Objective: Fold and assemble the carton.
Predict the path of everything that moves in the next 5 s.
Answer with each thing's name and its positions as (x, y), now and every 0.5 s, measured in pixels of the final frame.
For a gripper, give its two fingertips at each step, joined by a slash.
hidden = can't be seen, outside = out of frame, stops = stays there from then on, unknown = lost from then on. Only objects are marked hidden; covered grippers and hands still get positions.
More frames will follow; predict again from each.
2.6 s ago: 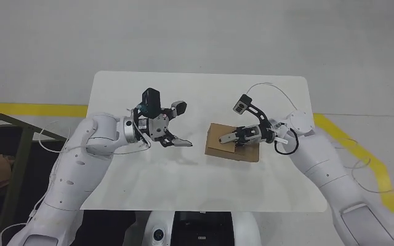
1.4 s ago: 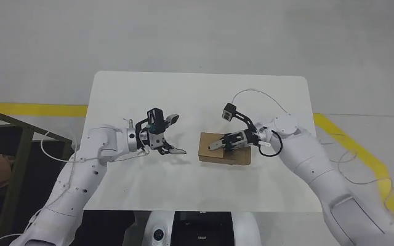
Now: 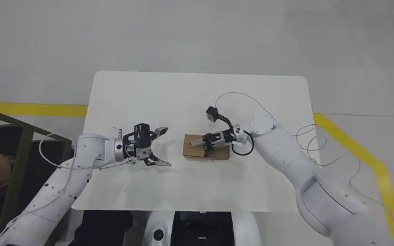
brown cardboard carton: (206, 148) (206, 147) (205, 146) (204, 146) (204, 146) (204, 145) (207, 143) (207, 141) stops
robot's left gripper: (167, 128)/(171, 167) (170, 129)/(172, 168) (177, 125)/(183, 162) (183, 130)/(192, 165) (182, 132)/(191, 167) (186, 131)/(195, 164) (189, 131)/(196, 156) (187, 127)/(195, 156) (188, 127)/(195, 156) (188, 127)/(196, 157) (190, 129)/(197, 159)
robot's right gripper: (191, 144)/(194, 148) (203, 134)/(208, 145) (219, 126)/(216, 132) (228, 143)/(218, 141) (230, 148)/(218, 142) (231, 146)/(218, 143) (232, 147)/(219, 144) (229, 153)/(221, 158) (217, 160)/(217, 160) (215, 151)/(215, 152) (214, 150)/(214, 150)

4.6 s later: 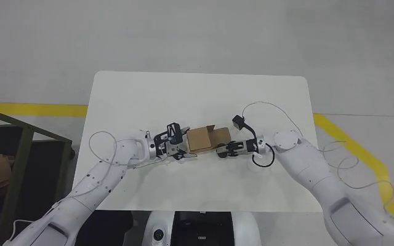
brown cardboard carton: (207, 140) (209, 140) (209, 139) (208, 136) (209, 137) (209, 140) (210, 143) (212, 145) stops
robot's left gripper: (189, 128)/(196, 158) (190, 129)/(197, 159) (191, 129)/(197, 160) (191, 128)/(198, 154) (192, 129)/(198, 150) (194, 133)/(199, 154) (196, 134)/(200, 156) (196, 136)/(199, 160) stops
robot's right gripper: (216, 151)/(216, 151) (214, 151)/(214, 151) (221, 143)/(221, 143) (219, 142)/(219, 142) (219, 144)/(219, 144) (217, 141)/(217, 141) (208, 146)/(208, 146) (215, 139)/(215, 139) (222, 131)/(222, 131) (216, 138)/(216, 138) (210, 146)/(210, 146)

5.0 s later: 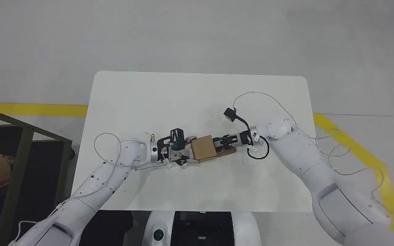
brown cardboard carton: (211, 148) (211, 147) (211, 147) (211, 146) (212, 147) (207, 150) (206, 152) stops
robot's right gripper: (210, 146)/(210, 146) (206, 149)/(206, 149) (219, 138)/(219, 138) (236, 135)/(236, 135) (223, 143)/(223, 143) (221, 147)/(221, 147) (220, 149)/(220, 149) (218, 149)/(218, 151) (217, 149)/(218, 152) (216, 149)/(217, 151) (213, 150)/(214, 152)

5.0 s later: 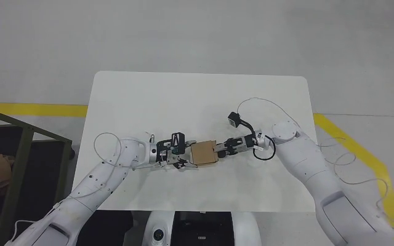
robot's left gripper: (196, 143)/(197, 167) (197, 143)/(197, 168) (196, 143)/(197, 167) (197, 143)/(197, 167) (196, 143)/(197, 167) (197, 143)/(198, 166) (197, 144)/(198, 166) (197, 144)/(198, 166) (197, 143)/(198, 165) (195, 140)/(197, 164) (188, 128)/(193, 166)
robot's right gripper: (213, 150)/(214, 152) (213, 148)/(215, 151) (217, 146)/(217, 147) (213, 150)/(213, 150) (215, 153)/(215, 153) (212, 152)/(212, 152) (216, 150)/(217, 152) (218, 158)/(218, 158) (217, 161)/(217, 161) (224, 153)/(224, 153) (232, 142)/(232, 142)

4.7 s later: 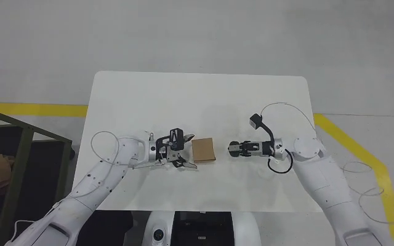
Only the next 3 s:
robot's left gripper: (193, 135)/(196, 169) (175, 116)/(186, 152) (153, 100)/(170, 126) (132, 79)/(152, 103) (123, 74)/(144, 98) stops
robot's right gripper: (228, 148)/(228, 149) (235, 134)/(235, 134) (260, 107)/(261, 107) (284, 96)/(291, 89) (290, 90)/(302, 80) stops

